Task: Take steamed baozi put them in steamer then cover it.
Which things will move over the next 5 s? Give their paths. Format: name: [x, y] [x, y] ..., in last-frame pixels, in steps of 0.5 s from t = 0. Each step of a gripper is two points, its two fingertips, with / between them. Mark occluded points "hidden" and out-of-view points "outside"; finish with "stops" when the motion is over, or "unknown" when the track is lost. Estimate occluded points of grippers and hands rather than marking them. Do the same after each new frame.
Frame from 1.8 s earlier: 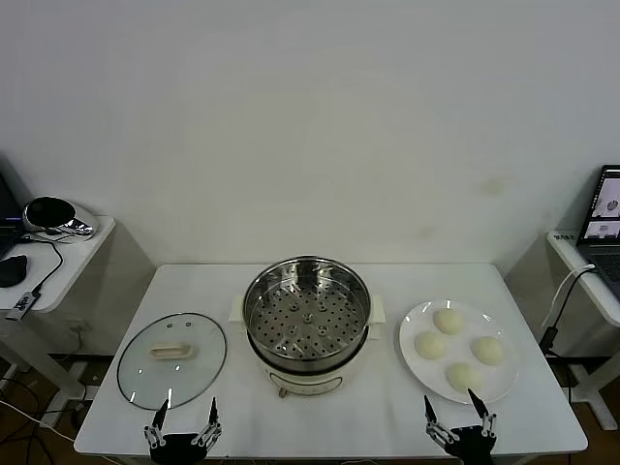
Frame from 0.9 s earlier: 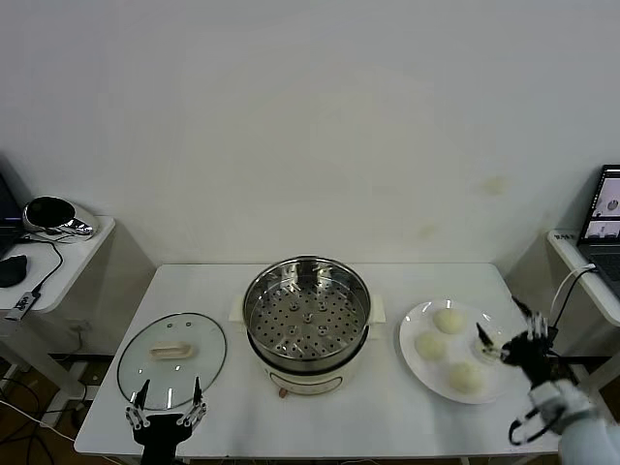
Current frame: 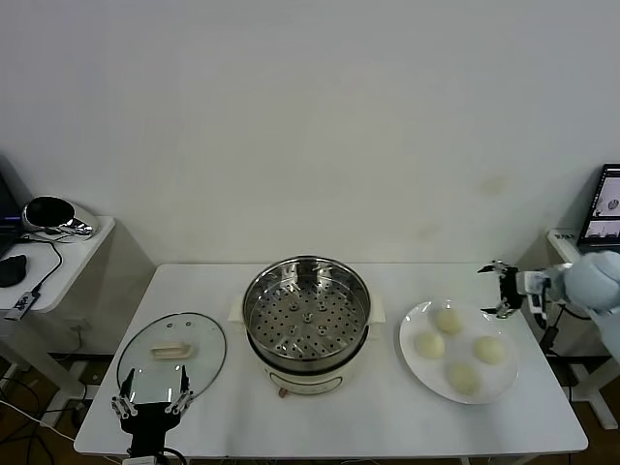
white baozi: [449, 321] [449, 321] [449, 321] [449, 321] [448, 321] [448, 321] [450, 309] [426, 239] [362, 248] [320, 259] [311, 274]
robot's left gripper: [132, 368]/[183, 365] [121, 365]/[173, 361] [117, 362]/[170, 358] [117, 362]/[170, 357] [116, 361]/[170, 357] [116, 360]/[170, 356] [119, 358]/[173, 354] [121, 354]/[174, 351] [113, 349]/[168, 344] [107, 347]/[162, 341] [100, 343]/[156, 337]
robot's right gripper: [472, 279]/[477, 315] [464, 296]/[475, 329] [460, 310]/[471, 341] [451, 307]/[461, 338] [451, 310]/[459, 338] [451, 311]/[457, 333] [452, 288]/[459, 310] [415, 214]/[425, 239] [336, 224]/[354, 246] [305, 259]/[329, 273] [297, 275]/[322, 283]

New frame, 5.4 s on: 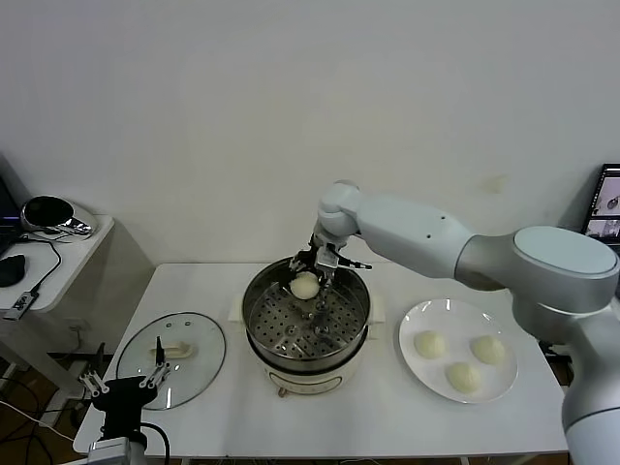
white baozi: [430, 345] [430, 345] [430, 345] [430, 345] [430, 345] [430, 345] [430, 345] [428, 342] [408, 312] [383, 277] [349, 253]
robot's left gripper: [101, 342]/[157, 336] [99, 341]/[156, 334] [103, 335]/[160, 330] [102, 334]/[159, 329] [100, 336]/[156, 330] [100, 336]/[157, 331] [101, 336]/[157, 331] [104, 336]/[160, 331] [104, 335]/[160, 330] [106, 332]/[162, 327] [102, 327]/[159, 321]
robot's right gripper: [290, 278]/[319, 286] [292, 252]/[326, 267] [374, 237]/[400, 269] [435, 288]/[450, 324] [448, 323]/[459, 358] [433, 324]/[442, 358] [424, 328]/[432, 361] [424, 332]/[431, 359] [430, 324]/[436, 348] [411, 261]/[416, 287] [332, 242]/[335, 270]

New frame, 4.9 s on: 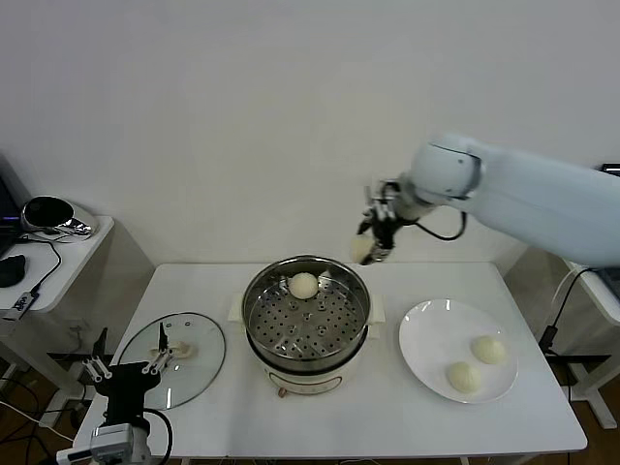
white baozi: [363, 248] [292, 275] [275, 299] [272, 307] stops
robot's right gripper: [348, 239]/[352, 267] [288, 266]/[290, 294] [272, 289]/[273, 316] [271, 295]/[273, 325] [289, 268]/[293, 303] [383, 272]/[393, 310] [449, 326]/[462, 366] [467, 352]/[481, 390] [462, 354]/[475, 391] [460, 362]/[470, 392] [462, 365]/[468, 383]

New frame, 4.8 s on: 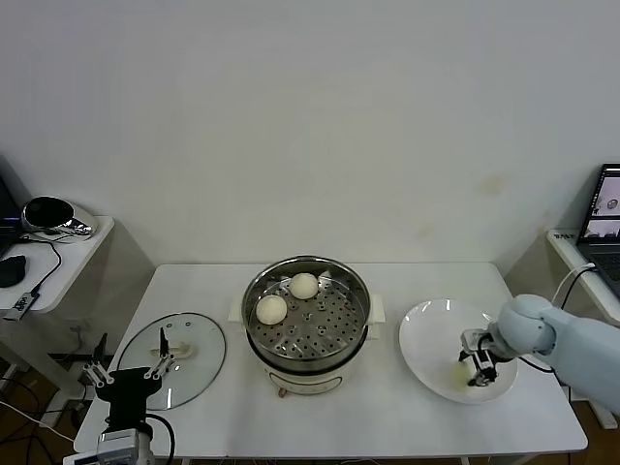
white baozi: [465, 374] [464, 364] [451, 306] [383, 258] [334, 284] [299, 323] [300, 339] stops
robot's left gripper: [103, 332]/[160, 327] [102, 331]/[160, 326] [106, 329]/[163, 324] [105, 327]/[162, 322] [94, 327]/[152, 320] [88, 327]/[147, 319] [91, 327]/[150, 319] [93, 326]/[151, 318] [96, 320]/[154, 314] [104, 319]/[161, 315] [106, 324]/[162, 319]
robot's right gripper: [462, 365]/[469, 387] [464, 357]/[469, 376] [454, 295]/[458, 314] [381, 236]/[388, 256] [311, 282]/[327, 297] [291, 321]/[311, 328] [290, 341]/[312, 343] [290, 322]/[330, 330] [349, 271]/[383, 297] [440, 287]/[457, 324] [486, 317]/[497, 354]

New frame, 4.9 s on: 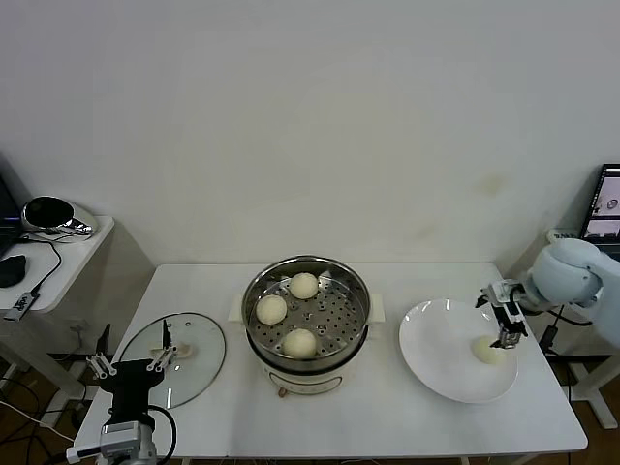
white baozi: [488, 350] [488, 350] [488, 350] [487, 349] [469, 335] [425, 299] [381, 264] [344, 282] [335, 295] [332, 304] [330, 307]
robot's right gripper: [480, 312]/[491, 349] [500, 323]/[508, 358] [494, 330]/[501, 364] [489, 337]/[495, 367] [488, 337]/[492, 360] [473, 288]/[476, 312] [390, 245]/[391, 271] [343, 271]/[344, 297] [341, 289]/[342, 315] [334, 293]/[336, 319] [337, 278]/[338, 314]

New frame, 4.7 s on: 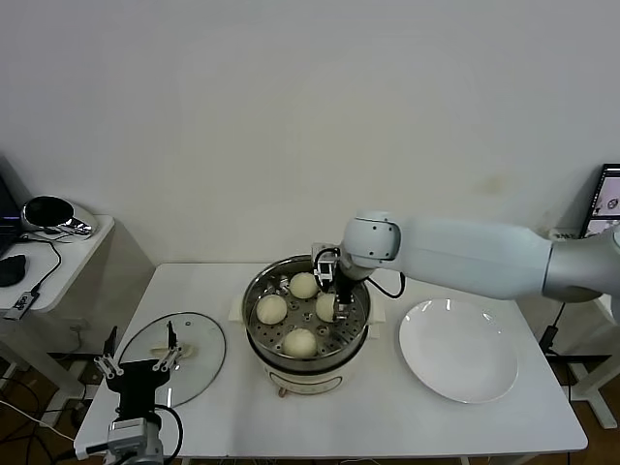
glass lid with cream handle: [171, 361] [171, 361] [171, 361] [171, 361] [171, 361] [171, 361] [171, 361] [171, 361] [172, 359] [169, 359] [148, 345]
robot's left gripper: [113, 325]/[168, 320] [115, 326]/[170, 321] [119, 331]/[171, 327] [110, 337]/[159, 344] [129, 338]/[147, 359] [161, 329]/[164, 351] [167, 331]/[167, 355] [167, 319]/[168, 343] [170, 317]/[172, 334] [169, 325]/[169, 329] [156, 315]/[157, 317]
robot's right gripper: [334, 288]/[335, 321] [339, 271]/[337, 308] [336, 223]/[314, 260] [437, 230]/[397, 247] [577, 284]/[526, 282] [608, 312]/[554, 304] [613, 323]/[559, 314] [614, 328]/[559, 319] [612, 331]/[557, 321] [610, 332]/[555, 323] [600, 327]/[546, 319]

